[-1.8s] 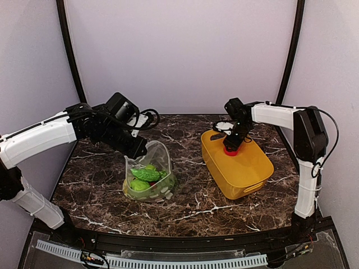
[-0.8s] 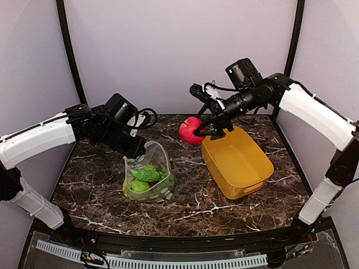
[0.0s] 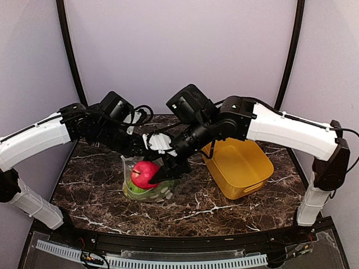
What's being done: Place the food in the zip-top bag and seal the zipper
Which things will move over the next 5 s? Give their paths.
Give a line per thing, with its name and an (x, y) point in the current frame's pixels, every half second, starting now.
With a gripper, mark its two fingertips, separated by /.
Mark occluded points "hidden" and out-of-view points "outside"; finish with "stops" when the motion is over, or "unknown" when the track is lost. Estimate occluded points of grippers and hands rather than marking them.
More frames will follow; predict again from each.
red apple: (145, 175) (152, 183) hidden hidden (185, 189) (186, 189) (188, 188) (189, 185) (190, 184) (183, 181) (177, 182)
clear zip-top bag with white dots: (148, 174) (147, 174) (146, 174) (146, 174) (163, 184) (168, 189) (168, 191) (170, 188) (170, 184) (166, 184) (159, 182)
bumpy green cucumber: hidden (144, 171) (142, 172) (142, 171) (155, 178) (159, 182) (159, 183) (161, 180) (164, 176) (162, 175) (158, 170)
green apple: (139, 187) (139, 187) (139, 189) (139, 189) (159, 199) (167, 203) (169, 203) (171, 201) (170, 198) (163, 195) (155, 191)
yellow fruit: (130, 187) (132, 183) hidden hidden (150, 210) (151, 211) (152, 212) (155, 212) (152, 205) (145, 200) (135, 191)
robot's left gripper: (142, 150)/(142, 150) (139, 147)/(139, 147) (139, 148)/(139, 148) (133, 146)/(138, 148) (102, 143)/(113, 150) (132, 164)/(139, 173) (141, 171)/(145, 181) (142, 175)/(146, 186) (150, 176)/(152, 180) (146, 165)/(147, 167) (140, 159)/(141, 160)
robot's right gripper: (150, 181)/(145, 163) (153, 180)/(148, 155) (152, 206)/(143, 185) (146, 196)/(146, 195) (175, 191)/(175, 191) (179, 189)/(179, 188) (180, 189)/(180, 188) (185, 184)/(185, 184) (186, 184)/(186, 183) (179, 182)/(175, 163) (162, 184)/(160, 164)

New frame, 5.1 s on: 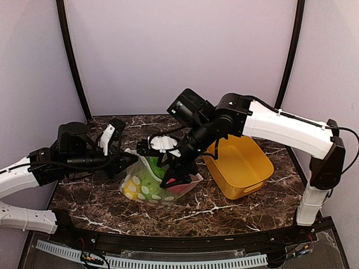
red apple: (176, 183) (169, 178) (169, 176) (169, 175) (169, 174) (171, 175) (171, 175) (170, 175) (170, 174) (169, 176) (167, 176)
bumpy green cucumber: (158, 168) (151, 167) (150, 167) (149, 168) (150, 169) (152, 170) (152, 171) (152, 171) stops
yellow fruit: (132, 188) (126, 192) (127, 195) (129, 198) (131, 200) (132, 199) (132, 199) (131, 198) (131, 198) (129, 197) (125, 196)
green pear: (144, 178) (138, 175) (138, 178) (139, 180) (140, 181) (140, 181) (140, 181) (139, 180) (139, 180) (138, 180) (136, 180)
robot's left gripper: (136, 157)/(137, 158) (136, 156)/(137, 156) (137, 157)/(139, 159) (131, 162)/(134, 166) (131, 162)/(131, 162) (135, 161)/(135, 161) (135, 161)/(135, 161) (134, 160)/(134, 160) (134, 160)/(134, 161) (133, 160)/(133, 160) (123, 158)/(124, 158)
robot's right gripper: (162, 187)/(159, 167) (156, 178)/(157, 163) (154, 164)/(154, 163) (157, 164)/(157, 164) (157, 164)/(157, 164) (148, 157)/(148, 146) (135, 159)/(135, 147) (134, 160)/(134, 151) (134, 160)/(134, 154) (133, 157)/(133, 155) (143, 159)/(143, 157)

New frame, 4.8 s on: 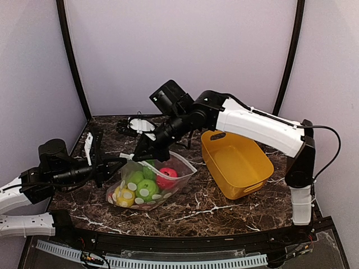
red apple: (167, 178) (168, 173) (167, 169) (169, 168) (171, 168) (172, 172) (173, 174) (175, 171) (178, 166) (177, 181) (177, 196)
clear zip-top bag with white dots: (150, 182) (150, 180) (149, 178) (151, 177) (152, 177) (153, 177) (154, 177) (156, 175) (160, 168) (162, 172) (161, 180)
bumpy green cucumber: (149, 170) (150, 169) (148, 168) (150, 166) (151, 165) (153, 166) (154, 166) (156, 162) (158, 158) (157, 168) (159, 178)
green apple: (147, 190) (150, 187) (150, 184) (152, 182) (153, 182) (154, 184) (154, 185) (157, 181) (160, 174) (158, 182) (157, 190)
yellow fruit: (124, 196) (128, 197) (130, 196) (132, 194) (133, 193) (132, 193) (132, 192) (135, 189) hidden (146, 168) (146, 169)
green pear: (135, 180) (139, 179) (140, 177) (141, 176) (142, 175) (143, 175) (143, 175) (145, 173) (153, 163) (158, 159) (157, 164)
robot's left gripper: (125, 159)/(125, 159) (121, 157)/(121, 157) (118, 157)/(118, 157) (121, 156)/(121, 157) (122, 154)/(122, 154) (126, 155)/(126, 156) (128, 156)/(128, 156) (132, 154)/(133, 154) (134, 136)/(135, 136) (99, 128)/(114, 136) (95, 101)/(119, 109)
robot's right gripper: (136, 159)/(136, 157) (161, 160)/(161, 158) (183, 160)/(183, 158) (191, 158)/(191, 156) (198, 158)/(199, 155) (192, 159)/(193, 151) (188, 166)/(187, 158) (181, 166)/(181, 163) (182, 138)/(182, 138) (175, 176)/(173, 164) (240, 99)/(255, 86)

